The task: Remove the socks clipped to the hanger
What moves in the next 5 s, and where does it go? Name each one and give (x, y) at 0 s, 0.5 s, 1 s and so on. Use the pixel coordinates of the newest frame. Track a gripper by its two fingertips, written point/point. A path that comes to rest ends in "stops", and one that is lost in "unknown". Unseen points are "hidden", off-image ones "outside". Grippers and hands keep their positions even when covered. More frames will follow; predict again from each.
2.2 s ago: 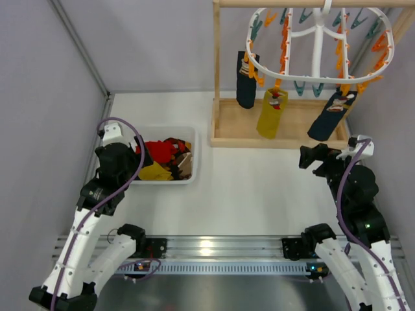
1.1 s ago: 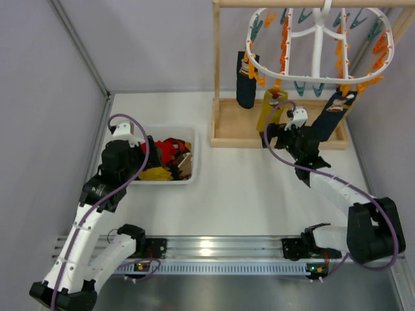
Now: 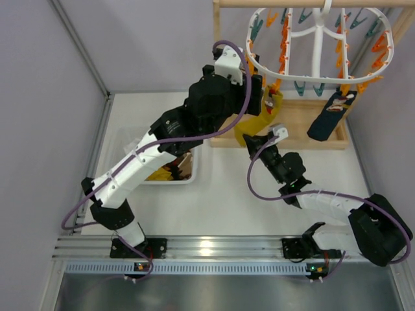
yellow patterned sock: (259, 118) hidden hidden (235, 111) (235, 111) (233, 112) (231, 132) (229, 157) (215, 158) (186, 148) (169, 145)
navy sock with bear motif: (331, 115) (330, 116) (327, 117) (326, 118) (324, 118) (322, 119) (323, 120) (326, 121) stops
navy sock with bear motif: (246, 80) (243, 76) (245, 75) (246, 74) (246, 73) (246, 70) (246, 72) (246, 74) stops
robot's left gripper: (230, 84)/(260, 91) (246, 79)/(276, 90) (247, 76)/(273, 90) (251, 71)/(273, 83) (246, 70)/(263, 79) (253, 69)/(261, 73) (258, 74)/(264, 77) (233, 78)/(258, 88) (176, 102)/(207, 103) (127, 131)/(157, 127) (144, 131)/(174, 131)
robot's right gripper: (244, 134)/(244, 133) (225, 137)/(226, 137) (219, 135)/(219, 135) (213, 135)/(213, 134) (214, 136)/(214, 135) (213, 136)/(214, 136) (215, 145)/(215, 145) (226, 156)/(226, 156) (218, 152)/(218, 152) (172, 133)/(172, 132) (186, 141)/(200, 125)

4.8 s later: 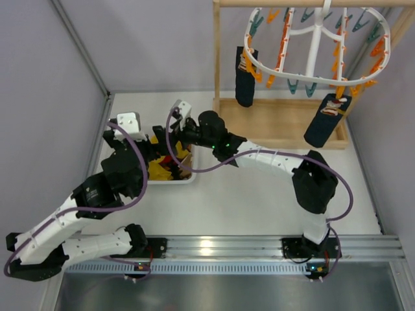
navy sock with bear motif: (327, 121) (327, 118) (326, 116) (325, 117) (312, 114) (296, 113) (279, 116) (278, 117) (277, 125) (276, 132) (276, 133)
navy sock with bear motif: (245, 76) (246, 75) (245, 75) (246, 74) (245, 74) (246, 68) (256, 56) (272, 45) (267, 49) (257, 51) (258, 53)
white oval clip hanger: (316, 44) (316, 44) (316, 44) (316, 44) (316, 45) (317, 45) (320, 47) (324, 48) (323, 48) stops
robot's left gripper: (134, 131)/(164, 129) (164, 133)/(192, 137) (182, 148)/(207, 157) (185, 157)/(208, 168) (194, 151)/(218, 162) (219, 97)/(249, 103) (268, 90)/(296, 105) (261, 90)/(288, 104) (253, 80)/(271, 91) (274, 86)/(284, 96) (290, 90)/(298, 98)
robot's right gripper: (158, 146)/(170, 128) (238, 128)/(260, 117) (302, 144)/(327, 152) (313, 127)/(338, 133) (308, 121)/(309, 121) (278, 125)/(279, 125) (260, 127)/(261, 127) (268, 132)/(268, 131) (271, 139)/(271, 139) (267, 148)/(267, 148) (267, 147)/(268, 147)

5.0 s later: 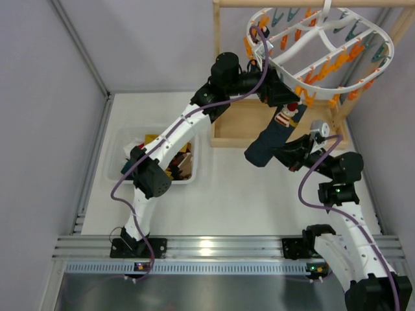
navy sock with bear motif: (276, 133) (275, 134) (270, 143) (262, 158) (266, 155) (241, 149) (176, 147) (156, 157) (152, 160) stops
navy sock with bear motif: (258, 53) (264, 53) (263, 54) (263, 51) (280, 42) (281, 45) (264, 45) (265, 46) (267, 48) (270, 46) (267, 48)
robot's left gripper: (291, 91)/(300, 98) (299, 89)/(306, 95) (302, 89)/(305, 91) (302, 89)/(305, 91) (268, 101)/(284, 106) (184, 108)/(208, 104) (110, 124)/(137, 114) (108, 127)/(136, 118) (136, 135)/(162, 131) (175, 142)/(196, 141) (185, 143)/(206, 143)
robot's right gripper: (267, 147)/(268, 147) (267, 149)/(267, 148) (266, 150)/(266, 150) (266, 151)/(267, 151) (270, 148)/(270, 147) (246, 142)/(247, 142) (176, 143)/(176, 143) (162, 165)/(174, 150) (226, 145)/(242, 140) (251, 131)/(269, 128) (257, 94)/(272, 87)

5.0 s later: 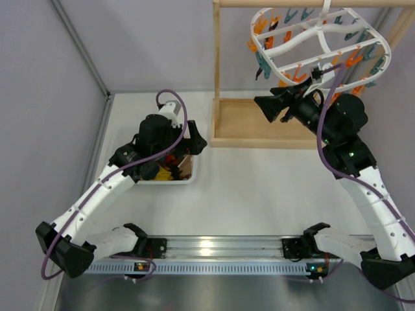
navy sock with bear motif: (267, 49) (268, 43) (241, 58) (243, 71) (242, 73) (246, 72) (245, 70) (245, 72) (244, 73) (242, 77) (245, 91)
white oval clip hanger: (320, 47) (325, 45) (309, 45) (310, 44) (312, 43) stops
robot's left gripper: (185, 143)/(206, 143) (184, 141)/(205, 142) (198, 146)/(220, 150) (209, 142)/(230, 147) (225, 123)/(245, 130) (232, 93)/(254, 100) (236, 96)/(257, 102) (226, 115)/(247, 120) (219, 121)/(240, 126) (218, 123)/(239, 128) (220, 118)/(242, 123)
robot's right gripper: (256, 97)/(271, 89) (288, 86)/(306, 86) (330, 82)/(351, 85) (346, 71)/(369, 74) (351, 61)/(376, 63) (352, 55)/(379, 55) (330, 80)/(346, 80) (290, 67)/(302, 64) (297, 66)/(312, 67) (331, 68)/(348, 71) (338, 66)/(355, 68)

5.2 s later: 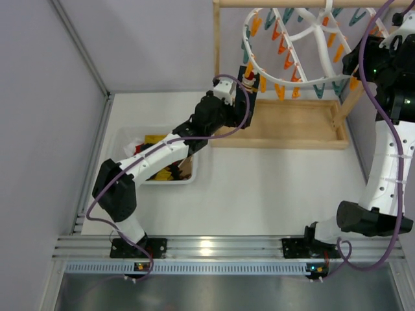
navy sock with bear motif: (246, 97) (251, 91) (245, 90) (243, 88) (247, 96) (261, 118) (261, 125) (266, 131) (270, 135) stops
white oval clip hanger: (315, 42) (316, 42) (316, 42) (316, 42) (315, 42) (313, 48) (310, 48) stops
robot's left gripper: (228, 107)/(249, 113) (237, 102)/(254, 110) (244, 98)/(258, 109) (247, 106)/(247, 106) (252, 112)/(253, 112) (263, 135)/(264, 135) (263, 144)/(263, 145) (272, 153)/(272, 154) (277, 160)/(277, 160) (272, 161)/(272, 161) (272, 161)/(272, 161)
robot's right gripper: (344, 58)/(364, 61) (340, 59)/(361, 61) (332, 60)/(353, 61) (330, 60)/(353, 58) (319, 64)/(340, 60) (278, 82)/(294, 74) (269, 107)/(282, 103) (274, 103)/(285, 102) (278, 101)/(292, 100) (276, 102)/(286, 101) (281, 97)/(286, 95)

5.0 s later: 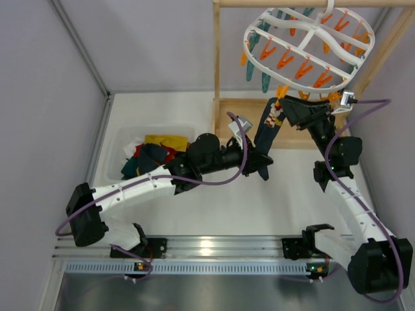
navy sock with bear motif: (268, 137) (268, 137) (267, 137) (268, 136) (268, 135) (265, 140) (251, 146) (216, 142) (188, 135) (166, 141) (151, 149)
robot's left gripper: (272, 161)/(273, 161) (274, 163)/(274, 163) (274, 162)/(274, 162) (274, 162)/(274, 163) (273, 160)/(273, 160) (273, 161)/(273, 161) (261, 163)/(261, 163) (219, 137)/(219, 137) (192, 128)/(192, 128) (163, 128)/(163, 128) (143, 140)/(143, 140)
robot's right gripper: (282, 97)/(285, 95) (281, 95)/(281, 93) (276, 89)/(272, 91) (277, 87)/(272, 89) (279, 85)/(273, 85) (277, 82)/(275, 82) (277, 83)/(275, 82) (273, 92)/(269, 91) (266, 118)/(265, 116) (268, 140)/(277, 132) (265, 151)/(280, 147)

